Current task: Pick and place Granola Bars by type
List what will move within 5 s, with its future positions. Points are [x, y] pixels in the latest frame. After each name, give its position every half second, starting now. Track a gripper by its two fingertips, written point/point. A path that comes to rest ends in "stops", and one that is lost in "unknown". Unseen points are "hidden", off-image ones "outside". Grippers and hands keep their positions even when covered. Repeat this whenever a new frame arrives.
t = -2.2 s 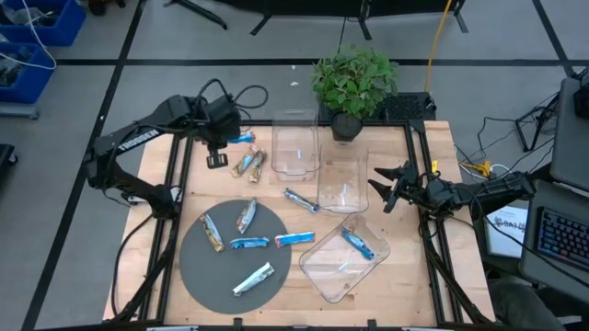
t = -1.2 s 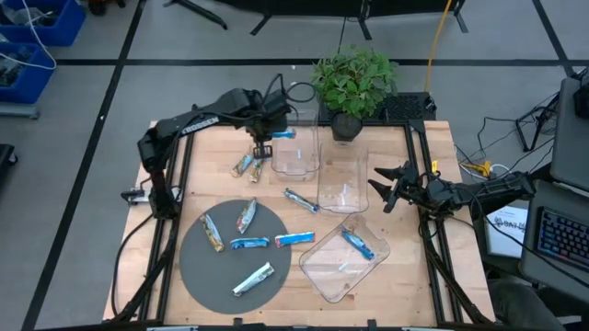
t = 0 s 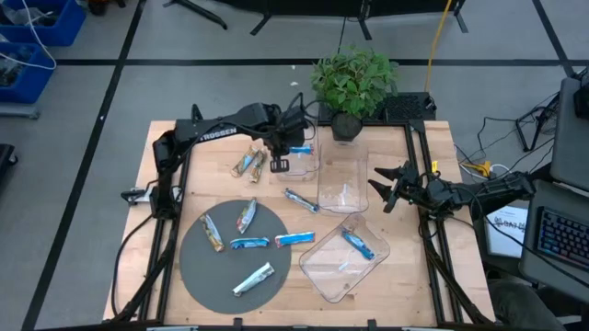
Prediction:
blue granola bar: [292, 150] [291, 156] [291, 162] [292, 166] [290, 167] [289, 169] [290, 172] stops
robot's left gripper: [285, 151]/[285, 151] [282, 160]/[282, 160] [288, 164]/[288, 164] [286, 169]/[286, 169] [285, 167]/[285, 167] [285, 164]/[285, 168] [286, 161]/[287, 173] [285, 158]/[287, 173] [285, 137]/[287, 155] [272, 121]/[276, 140] [267, 124]/[271, 142]

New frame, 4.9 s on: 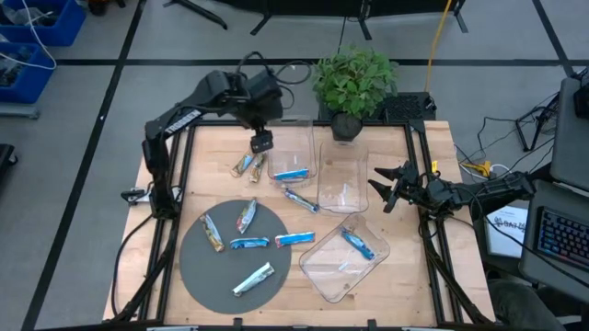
robot's left gripper: [267, 121]/[271, 139] [267, 150]/[266, 169] [259, 180]/[254, 200] [261, 197]/[259, 217] [268, 215]/[268, 233] [274, 218]/[275, 235] [274, 218]/[276, 234] [283, 223]/[283, 239] [292, 227]/[292, 243] [297, 230]/[298, 246] [300, 226]/[301, 242]

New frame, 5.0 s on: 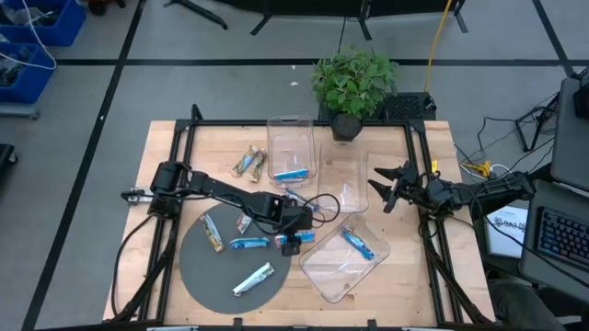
blue granola bar: [294, 238] [294, 238] [294, 238] [294, 238] [293, 238] [293, 237] [285, 221] [259, 194] [256, 158] [274, 142] [286, 146]
robot's left gripper: [300, 226]/[301, 242] [298, 229]/[299, 245] [298, 230]/[299, 245] [298, 229]/[299, 244] [298, 233]/[298, 239] [298, 236]/[298, 236] [291, 220]/[291, 220] [265, 192]/[265, 192] [259, 155]/[259, 156] [280, 142]/[280, 143] [291, 147]/[292, 148]

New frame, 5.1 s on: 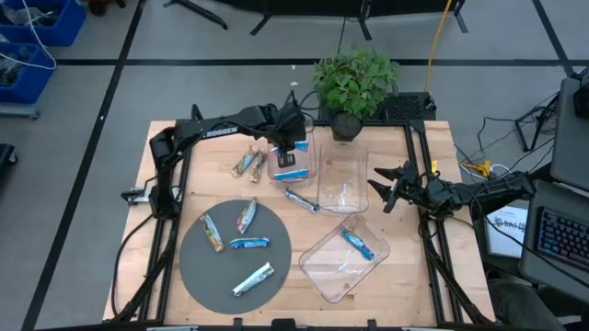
blue granola bar: [289, 147] [292, 156] [293, 160] stops
robot's left gripper: [294, 146]/[294, 146] [296, 155]/[296, 155] [298, 159]/[298, 159] [295, 161]/[295, 166] [289, 153]/[292, 167] [274, 132]/[284, 146] [245, 129]/[259, 137] [245, 168]/[259, 173] [238, 201]/[252, 206] [235, 218]/[248, 223] [230, 219]/[244, 224]

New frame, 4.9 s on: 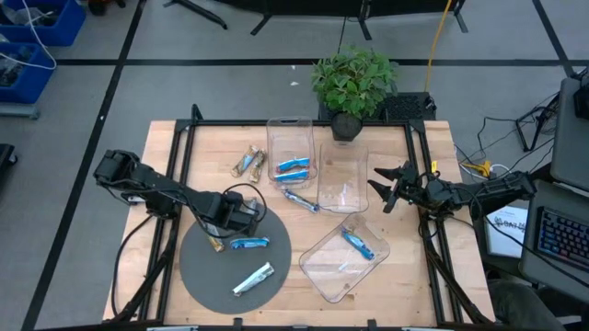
blue and silver granola bar: [246, 216] [246, 216] [248, 214] [248, 213] [247, 211] [241, 183] [247, 163] [253, 142] [269, 129] [282, 131] [290, 135]
robot's left gripper: [229, 220]/[242, 224] [239, 218]/[252, 222] [242, 217]/[255, 221] [247, 218]/[250, 219] [245, 216]/[245, 216] [244, 193]/[245, 193] [241, 162]/[242, 162] [247, 145]/[248, 145] [263, 135]/[263, 135] [279, 135]/[279, 135] [286, 140]/[286, 141]

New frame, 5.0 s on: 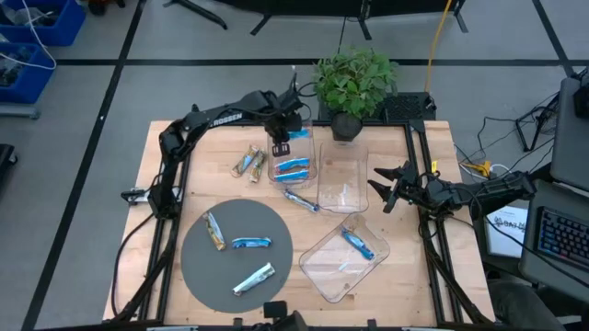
blue and silver granola bar: [290, 135] [289, 146] [289, 153] stops
robot's left gripper: [286, 140]/[286, 141] [284, 151]/[284, 151] [285, 157]/[285, 158] [283, 157]/[283, 162] [285, 146]/[287, 159] [276, 129]/[280, 145] [258, 151]/[258, 170] [253, 196]/[246, 216] [274, 204]/[264, 225] [289, 201]/[277, 223] [304, 197]/[294, 217]

